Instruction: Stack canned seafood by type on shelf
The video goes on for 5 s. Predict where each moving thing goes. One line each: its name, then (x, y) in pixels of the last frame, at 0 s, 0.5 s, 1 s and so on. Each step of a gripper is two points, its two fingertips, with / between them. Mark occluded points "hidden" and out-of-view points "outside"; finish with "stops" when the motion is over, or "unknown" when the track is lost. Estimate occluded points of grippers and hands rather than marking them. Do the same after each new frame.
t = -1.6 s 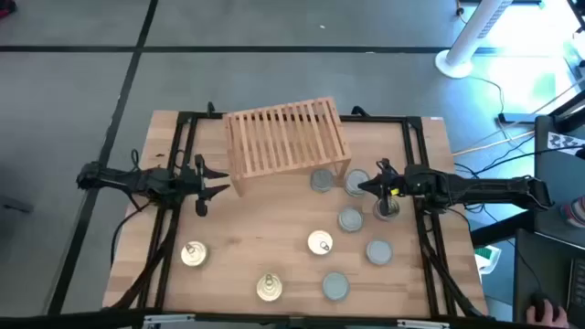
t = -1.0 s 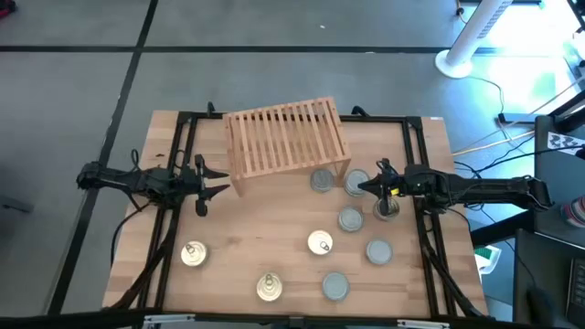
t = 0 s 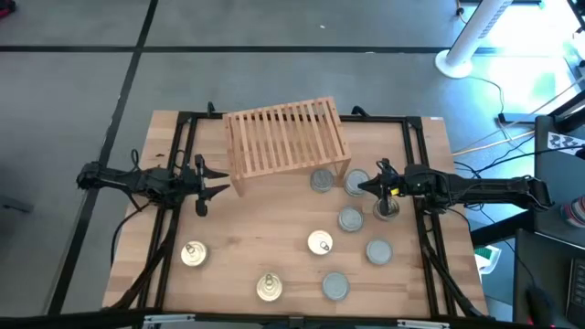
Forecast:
robot's left gripper: (229, 177)/(230, 186) (229, 177)/(230, 186) (229, 177)/(230, 186) (227, 173)/(228, 182) (229, 174)/(229, 183) (243, 178)/(244, 188) (267, 187)/(267, 198) (282, 216)/(281, 227) (284, 224)/(282, 235) stops
robot's right gripper: (357, 186)/(358, 186) (358, 183)/(358, 183) (357, 183)/(357, 182) (356, 180)/(357, 176) (356, 189)/(356, 175) (359, 195)/(356, 181) (354, 214)/(348, 198) (340, 243)/(332, 230) (337, 252)/(328, 240) stops

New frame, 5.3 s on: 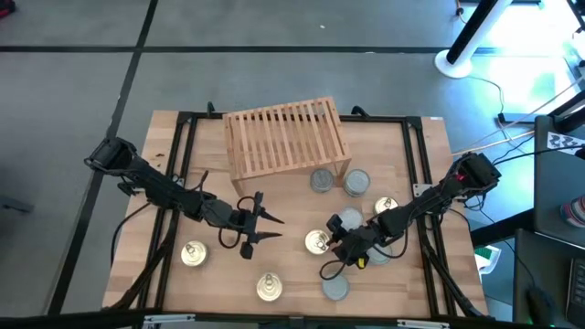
gold pull-tab can: (317, 242) (317, 236) (318, 233) (320, 227) (320, 227) (319, 227) (318, 226) (317, 226) (314, 225) (311, 223) (310, 221)
robot's left gripper: (284, 225)/(282, 235) (284, 225)/(282, 235) (284, 225)/(282, 235) (290, 225)/(287, 236) (312, 228)/(311, 238) (312, 220)/(310, 230) (310, 215)/(307, 232) (306, 224)/(298, 236) stops
robot's right gripper: (332, 249)/(328, 243) (331, 240)/(327, 234) (329, 237)/(328, 235) (327, 237)/(327, 237) (326, 238)/(326, 238) (325, 239)/(325, 239) (325, 238)/(325, 238) (321, 237)/(321, 237) (318, 233)/(318, 233) (313, 231)/(313, 231) (310, 226)/(310, 226)

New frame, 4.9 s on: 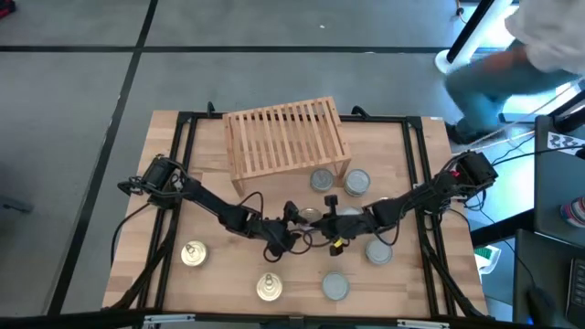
gold pull-tab can: (310, 220) (311, 224) (313, 224) (313, 224) (313, 224) (313, 224) (311, 224) (309, 224) (306, 219) (301, 203) (284, 167)
robot's left gripper: (308, 223)/(302, 236) (308, 219)/(303, 233) (308, 217)/(303, 232) (308, 217)/(303, 232) (308, 217)/(303, 232) (308, 217)/(303, 232) (309, 217)/(304, 231) (308, 220)/(304, 229) (307, 223)/(304, 232) (303, 204)/(302, 214) (283, 163)/(285, 173)
robot's right gripper: (310, 226)/(310, 226) (308, 226)/(308, 226) (308, 226)/(308, 226) (319, 216)/(319, 215) (328, 214)/(329, 213) (327, 218)/(327, 217) (322, 221)/(322, 220) (322, 222)/(322, 221) (320, 224)/(320, 218) (323, 224)/(323, 209) (329, 219)/(328, 204)

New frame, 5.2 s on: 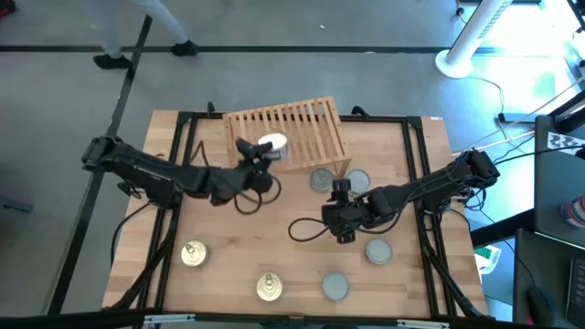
gold pull-tab can: (273, 147) (266, 137) (259, 127) (254, 122) (254, 123) (254, 123) (254, 124) (254, 124) (257, 128) stops
robot's left gripper: (273, 144)/(275, 154) (257, 122)/(257, 132) (256, 118)/(255, 129) (255, 120)/(255, 131) (255, 120)/(255, 131) (255, 120)/(256, 132) (255, 120)/(256, 131) (254, 120)/(256, 131) (258, 124)/(258, 135) stops
robot's right gripper: (328, 216)/(327, 201) (305, 184)/(307, 169) (294, 149)/(298, 134) (294, 145)/(299, 130) (295, 145)/(299, 131) (295, 145)/(299, 131) (295, 146)/(298, 132) (293, 150)/(296, 136) (278, 141)/(283, 127) (272, 140)/(277, 126) (272, 140)/(277, 126)

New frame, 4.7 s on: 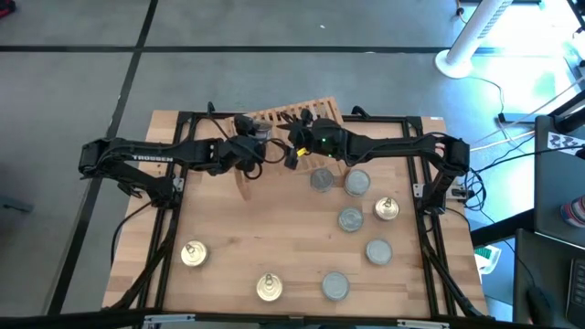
robot's left gripper: (260, 126)/(260, 137) (260, 126)/(260, 137) (260, 126)/(261, 138) (260, 127)/(260, 138) (260, 128)/(259, 139) (259, 127)/(260, 139) (260, 125)/(260, 142) (261, 128)/(263, 147) (259, 130)/(263, 149) (260, 142)/(265, 161) (260, 169)/(265, 191)

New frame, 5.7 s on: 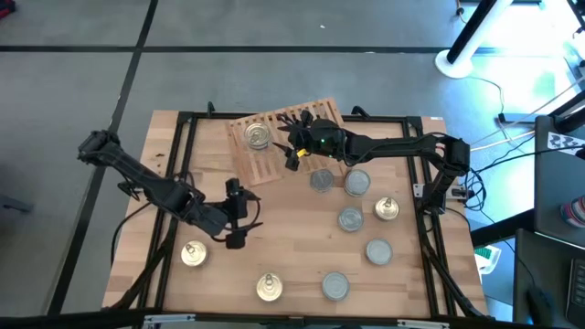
robot's left gripper: (261, 200)/(263, 223) (273, 220)/(271, 242) (283, 217)/(280, 240) (293, 217)/(289, 240) (270, 258)/(259, 280) (253, 262)/(252, 282) (251, 267)/(256, 284) (253, 277)/(260, 289) (254, 273)/(260, 281) (257, 276)/(262, 282) (258, 276)/(262, 281)
robot's right gripper: (273, 142)/(278, 128) (289, 157)/(292, 143) (311, 204)/(311, 188) (327, 235)/(326, 220) (314, 248)/(312, 232) (306, 237)/(305, 221) (303, 245)/(302, 229) (296, 259)/(297, 244) (294, 271)/(295, 256) stops

